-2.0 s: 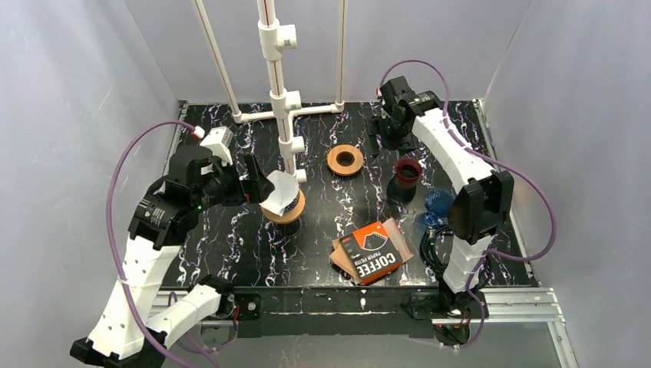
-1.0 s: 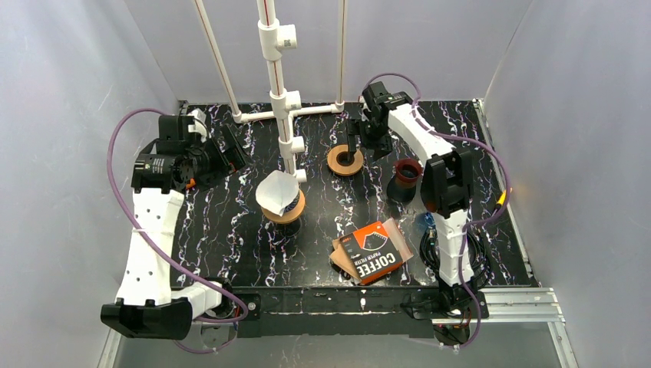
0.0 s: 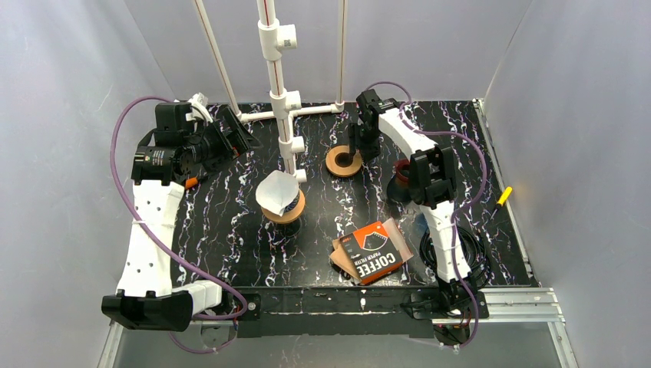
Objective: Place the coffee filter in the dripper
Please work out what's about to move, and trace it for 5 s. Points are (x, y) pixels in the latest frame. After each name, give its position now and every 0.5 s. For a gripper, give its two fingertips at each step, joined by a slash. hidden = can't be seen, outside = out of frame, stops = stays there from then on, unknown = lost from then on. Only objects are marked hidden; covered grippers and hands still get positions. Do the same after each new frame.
wooden ring holder: (344, 161) (344, 161) (344, 158) (344, 138) (365, 132) (399, 148) (409, 162) stops
robot's left gripper: (236, 161)/(261, 144) (237, 161)/(262, 144) (234, 161)/(259, 145) (232, 173)/(256, 155) (229, 174)/(253, 156) (230, 167)/(256, 154) (236, 160)/(261, 149) (239, 158)/(262, 147) (240, 159)/(263, 147) (240, 159)/(263, 147) (234, 160)/(260, 151)
robot's right gripper: (351, 160)/(364, 161) (350, 162)/(362, 164) (351, 162)/(361, 163) (352, 140)/(362, 141) (372, 131)/(383, 133) (409, 150)/(421, 152) (418, 165)/(431, 167) (417, 166)/(429, 168) (416, 166)/(431, 168) (411, 164)/(437, 168) (420, 151)/(449, 158)

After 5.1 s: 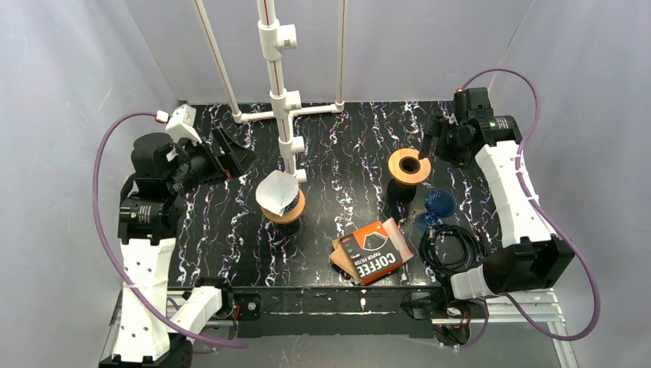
blue ribbed dripper: (437, 206) (437, 206) (437, 206) (436, 205) (434, 203) (436, 201) (442, 195) (439, 174) (430, 160) (427, 147) (419, 147)
robot's left gripper: (232, 161)/(258, 153) (227, 162)/(255, 156) (228, 161)/(256, 154) (231, 161)/(258, 154) (231, 161)/(258, 154) (230, 170)/(257, 160) (236, 182)/(260, 166) (237, 181)/(260, 163) (238, 179)/(260, 161) (240, 171)/(262, 154) (233, 160)/(257, 147)
robot's right gripper: (422, 157)/(451, 164) (434, 177)/(463, 189) (446, 196)/(470, 213) (443, 208)/(452, 217) (445, 210)/(447, 211) (450, 211)/(450, 211) (460, 205)/(460, 206) (449, 185)/(449, 185) (437, 168)/(437, 168) (438, 155)/(438, 155) (428, 154)/(429, 154)

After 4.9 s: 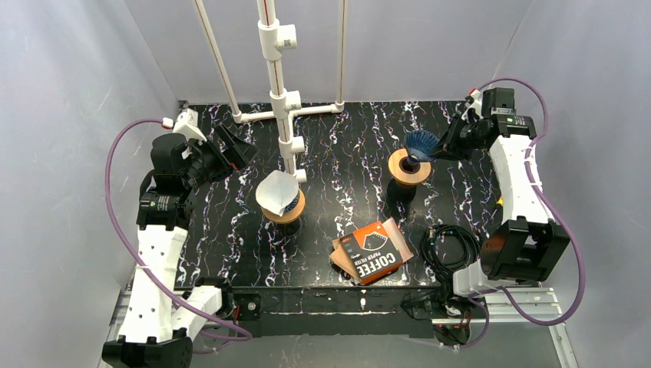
robot's left gripper: (234, 161)/(257, 147) (231, 160)/(257, 148) (231, 161)/(257, 149) (231, 161)/(257, 149) (231, 161)/(257, 149) (227, 157)/(253, 146) (220, 165)/(249, 157) (217, 186)/(246, 179) (228, 214)/(256, 210) (241, 217)/(266, 214) (247, 193)/(273, 191)
robot's right gripper: (430, 154)/(431, 154) (425, 158)/(425, 158) (426, 162)/(426, 162) (421, 161)/(429, 165) (418, 154)/(434, 163) (419, 143)/(439, 153) (419, 143)/(439, 153) (420, 147)/(442, 156) (408, 202)/(430, 211) (404, 231)/(426, 239) (383, 249)/(406, 249)

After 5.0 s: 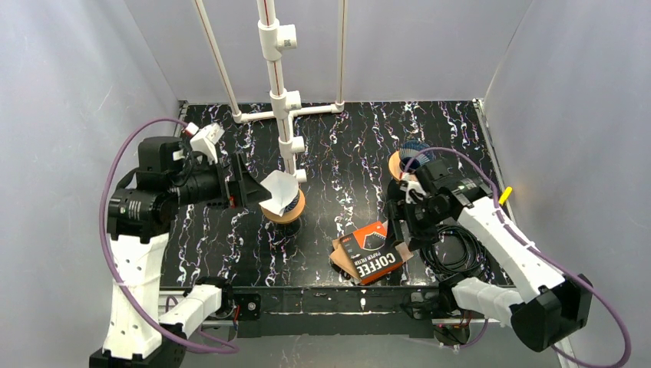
coffee filter box: (372, 251) (372, 251) (371, 247) (368, 236) (367, 236) (367, 235) (370, 239) (373, 242) (375, 247) (377, 252) (378, 253)
brown paper filter: (353, 259) (353, 259) hidden hidden (348, 238) (348, 237) (351, 240) (355, 244) (357, 248) (359, 252) (360, 253)
robot's left gripper: (246, 195)/(271, 193) (259, 174)/(287, 174) (256, 175)/(283, 176) (252, 179)/(280, 182) (261, 185)/(288, 189) (303, 199)/(331, 224) (315, 211)/(345, 233) (312, 225)/(344, 234) (321, 233)/(351, 238) (327, 237)/(355, 241) (333, 231)/(358, 241)
robot's right gripper: (385, 248)/(408, 249) (358, 283)/(377, 270) (354, 290)/(372, 276) (348, 277)/(367, 262) (333, 242)/(355, 231) (340, 213)/(363, 208) (333, 217)/(354, 211) (337, 224)/(354, 217) (347, 226)/(363, 218) (349, 234)/(366, 225) (347, 223)/(365, 214)

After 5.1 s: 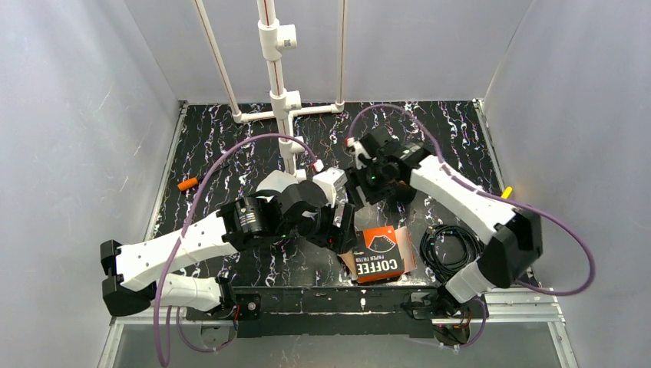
robot's left gripper: (333, 231)/(358, 242) (341, 242)/(363, 255) (340, 243)/(360, 255) (333, 245)/(353, 255) (331, 247)/(349, 255) (331, 246)/(348, 252) (334, 249)/(348, 254) (335, 251)/(349, 255) (348, 248)/(349, 248) (346, 245)/(347, 245) (344, 243)/(353, 244)
robot's right gripper: (350, 210)/(370, 203) (372, 179)/(396, 177) (395, 181)/(422, 181) (396, 184)/(423, 185) (395, 185)/(421, 186) (393, 186)/(419, 186) (392, 186)/(418, 186) (390, 185)/(416, 186) (389, 185)/(415, 185) (388, 185)/(414, 185) (390, 226)/(415, 229)

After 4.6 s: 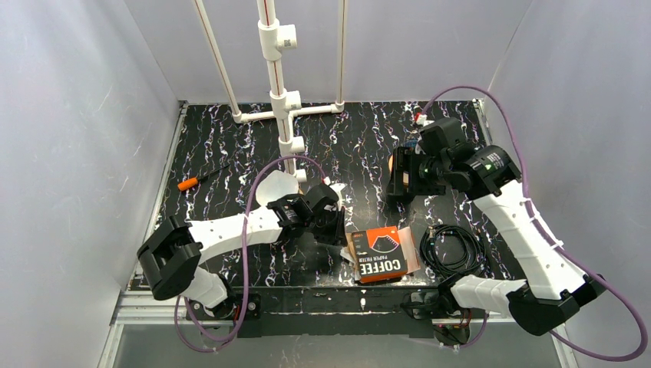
brown paper filter: (364, 254) (364, 254) (364, 254) (364, 254) (363, 254) (362, 254) (360, 254) (355, 255) (348, 255) (335, 253) (326, 246)
white paper filter: (278, 191) (278, 191) (277, 192) (276, 193) (277, 194) (279, 194) (280, 186) (281, 178) (282, 170) (290, 208) (289, 211)
robot's left gripper: (345, 244)/(347, 244) (344, 244)/(354, 244) (334, 251)/(343, 249) (337, 248)/(349, 244) (343, 248)/(353, 244) (348, 247)/(353, 246) (345, 246)/(346, 246) (337, 244)/(338, 244) (330, 244)/(331, 244) (323, 240)/(325, 240) (318, 234)/(319, 235)
robot's right gripper: (388, 190)/(414, 191) (390, 231)/(414, 236) (390, 228)/(408, 238) (387, 228)/(402, 237) (387, 232)/(394, 236) (389, 233)/(391, 234) (389, 233)/(392, 235) (386, 217)/(406, 229) (388, 215)/(410, 228) (391, 205)/(413, 218) (394, 202)/(417, 213)

